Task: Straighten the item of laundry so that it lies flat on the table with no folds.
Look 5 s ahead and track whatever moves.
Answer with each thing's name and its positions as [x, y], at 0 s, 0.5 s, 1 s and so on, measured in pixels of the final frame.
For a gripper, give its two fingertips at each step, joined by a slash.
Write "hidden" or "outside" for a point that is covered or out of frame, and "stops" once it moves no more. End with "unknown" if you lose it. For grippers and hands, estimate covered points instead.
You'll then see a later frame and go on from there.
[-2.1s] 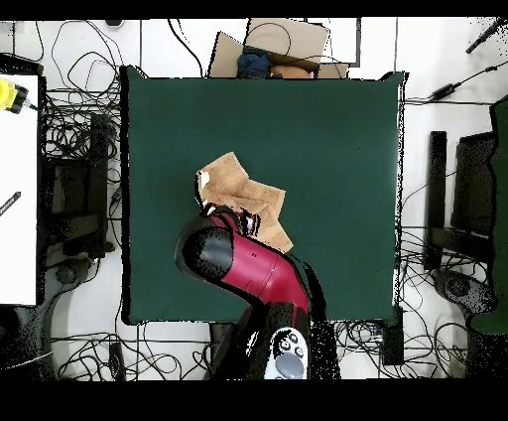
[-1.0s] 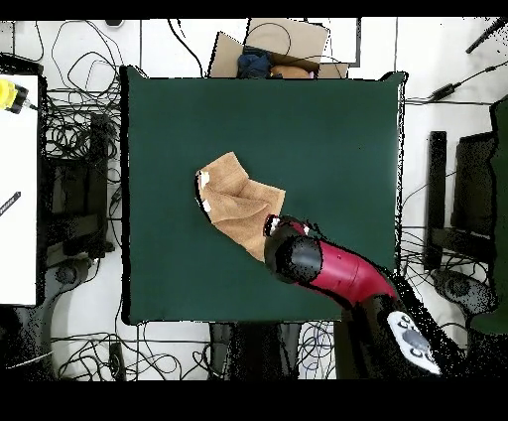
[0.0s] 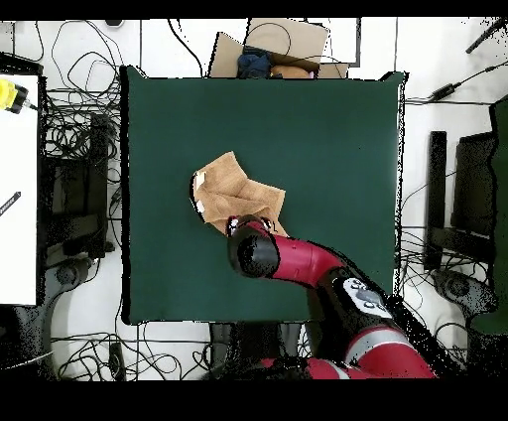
gripper: [237, 217]/[252, 217] [231, 217]/[246, 217] [224, 220]/[238, 219] [221, 221]/[236, 220] [227, 218]/[232, 218] [230, 216]/[230, 216] [223, 217]/[223, 217] [202, 220]/[204, 219] [220, 207]/[236, 207] [231, 205]/[247, 206] [220, 203]/[236, 203]

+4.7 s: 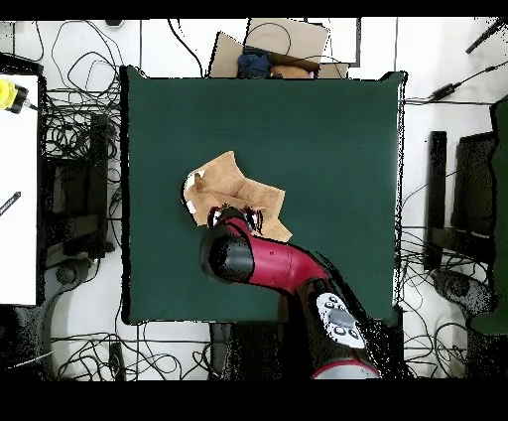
tan towel: [237, 206] [237, 206] [237, 206] [237, 206] [236, 206] [229, 206] [224, 208] [221, 209] stops
gripper: [225, 205]/[241, 205] [219, 198]/[236, 199] [234, 185]/[249, 187] [231, 189]/[245, 191] [228, 186]/[242, 188] [213, 188]/[228, 189] [196, 201]/[210, 200] [187, 208]/[201, 206] [183, 211]/[198, 209] [185, 213]/[199, 211] [192, 226]/[207, 224]

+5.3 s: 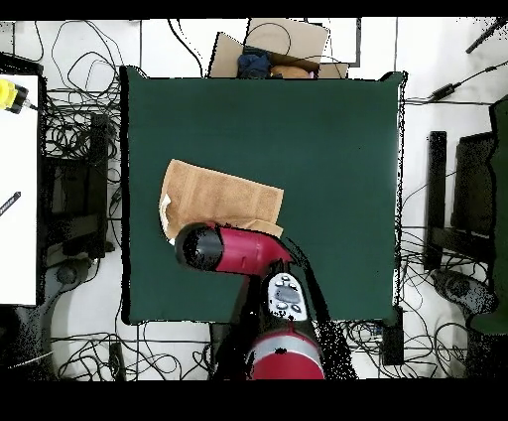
gripper: [206, 231]/[221, 230] [230, 230]/[245, 231] [220, 230]/[236, 230] [222, 223]/[237, 224] [232, 207]/[247, 208] [230, 196]/[245, 198] [233, 186]/[248, 188] [235, 184]/[249, 186] [234, 186]/[248, 187] [231, 194]/[245, 195] [230, 197]/[244, 198]

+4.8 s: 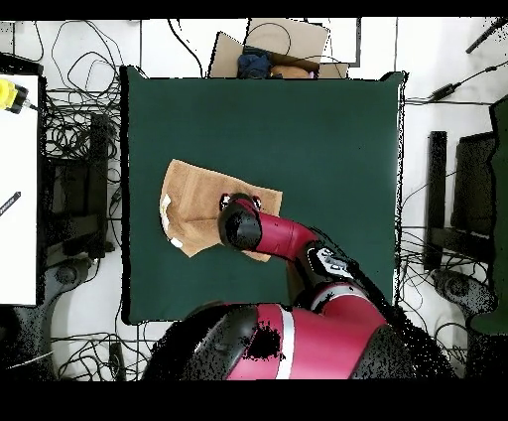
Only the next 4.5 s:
tan towel: [219, 214] [218, 215] [218, 217] [219, 218] [224, 224] [224, 227] [223, 228] [221, 229] [217, 231] [214, 233]
gripper: [230, 194]/[245, 195] [229, 201]/[243, 201] [228, 205]/[242, 205] [230, 208]/[244, 207] [237, 221]/[251, 219] [242, 243]/[256, 242] [242, 248]/[256, 247] [236, 257]/[251, 255] [214, 262]/[228, 259] [193, 270]/[207, 266]

